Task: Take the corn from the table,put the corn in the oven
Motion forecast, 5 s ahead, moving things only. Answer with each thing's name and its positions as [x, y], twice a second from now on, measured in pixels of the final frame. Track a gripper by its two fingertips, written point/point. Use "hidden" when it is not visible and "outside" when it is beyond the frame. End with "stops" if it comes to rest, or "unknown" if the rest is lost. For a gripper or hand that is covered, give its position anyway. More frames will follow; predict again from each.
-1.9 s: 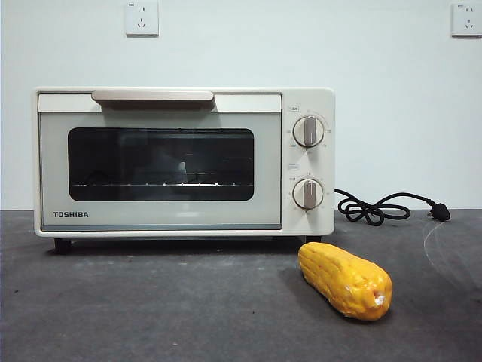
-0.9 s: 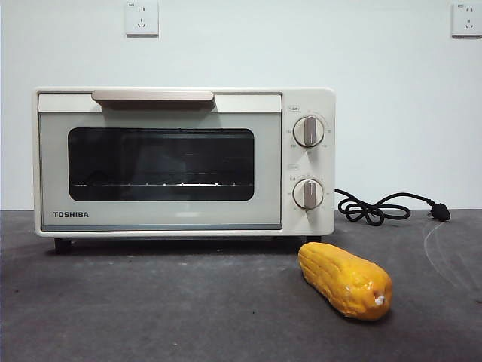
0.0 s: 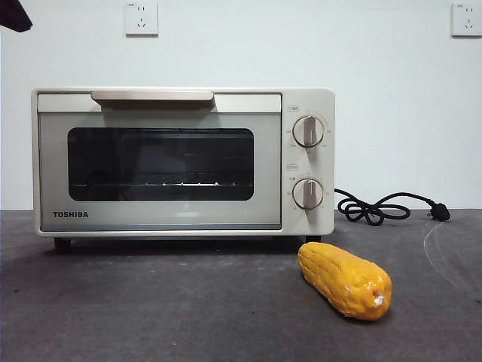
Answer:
yellow corn cob: [346, 281] [346, 281] [346, 281] [346, 281] [346, 282] [330, 167] [376, 44] [384, 42] [386, 44] [343, 14] hidden
oven door with glass window: [160, 161] [160, 161] [160, 161] [160, 161] [160, 161] [160, 161] [160, 161] [160, 161] [151, 168] [147, 232] [147, 246]
left gripper: [26, 30]/[31, 26] [40, 24]/[46, 19] [36, 30]/[42, 26] [35, 33]/[41, 29] [33, 34]/[39, 30] [99, 18]/[105, 13] [142, 73]/[145, 69] [151, 93]/[156, 91] [149, 123]/[155, 120] [139, 64]/[146, 61] outside
right gripper: outside [388, 52]/[417, 82] [302, 210]/[382, 212] [285, 281]/[372, 263] [314, 285]/[356, 267] [299, 166]/[343, 151] [338, 45]/[382, 41] [344, 44]/[389, 39] [346, 45]/[392, 41] [307, 8]/[346, 8] outside

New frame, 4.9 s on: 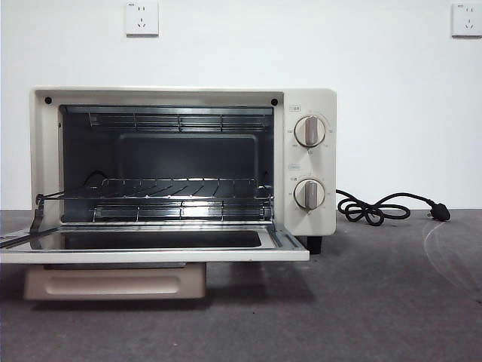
yellow corn cob: hidden [95, 14] [112, 123] [159, 150] [170, 155] [182, 172] [176, 174] [169, 175] stops
right gripper: outside outside [97, 132]/[106, 110] [151, 159]/[159, 139] [165, 164]/[172, 145] [161, 170]/[167, 150] [110, 112]/[118, 104] outside outside outside [331, 54]/[335, 60]

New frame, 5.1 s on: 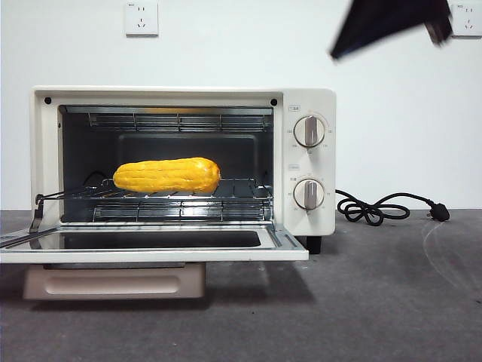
yellow corn cob: [167, 176] [167, 176] [167, 176] [167, 176] [167, 176] [167, 176] [171, 166] [178, 168] stops
oven door with glass window: [147, 246] [147, 246] [147, 246] [147, 246] [147, 246] [147, 244] [148, 209] [157, 174] [160, 161] stops
left gripper: outside outside outside outside outside outside outside [38, 106]/[41, 103] [43, 90]/[45, 87] outside outside
right gripper: [331, 54]/[335, 60] [353, 95]/[359, 103] [357, 94]/[362, 102] [357, 94]/[362, 101] [356, 94]/[361, 101] [356, 94]/[361, 101] [356, 94]/[361, 101] [356, 94]/[361, 101] [356, 94]/[361, 101] [356, 94]/[361, 101] [365, 12]/[369, 16]

